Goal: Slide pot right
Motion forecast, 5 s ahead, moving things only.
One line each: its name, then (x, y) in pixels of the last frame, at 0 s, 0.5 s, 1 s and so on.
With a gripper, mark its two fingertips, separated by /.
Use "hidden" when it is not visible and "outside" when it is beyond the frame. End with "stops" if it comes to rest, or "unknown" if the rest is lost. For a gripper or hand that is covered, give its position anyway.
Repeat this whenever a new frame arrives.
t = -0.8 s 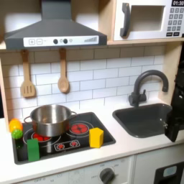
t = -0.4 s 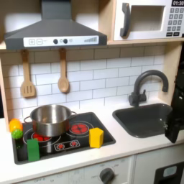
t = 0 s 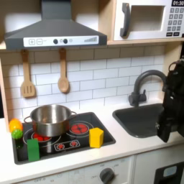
gripper: (163, 138)/(179, 133) (143, 130)/(158, 125) (124, 122)/(139, 117) (101, 118)/(116, 113) (83, 111)/(98, 107) (69, 110)/(84, 106) (57, 110)/(72, 107) (51, 108)/(65, 105) (47, 111)/(62, 108) (44, 114)/(59, 111) (44, 116)/(59, 113)

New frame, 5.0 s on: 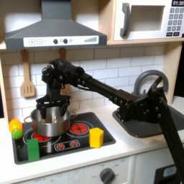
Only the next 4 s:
steel pot: (51, 120) (51, 120) (53, 120) (60, 119) (67, 119) (73, 118) (80, 118) (88, 117) (91, 116)
gripper: (44, 116)/(59, 113) (45, 119)/(60, 117) (51, 122)/(65, 119) (56, 122)/(71, 119) (61, 119)/(75, 117) (69, 118)/(83, 116) (79, 116)/(93, 114) (86, 115)/(100, 113) (91, 114)/(105, 112)

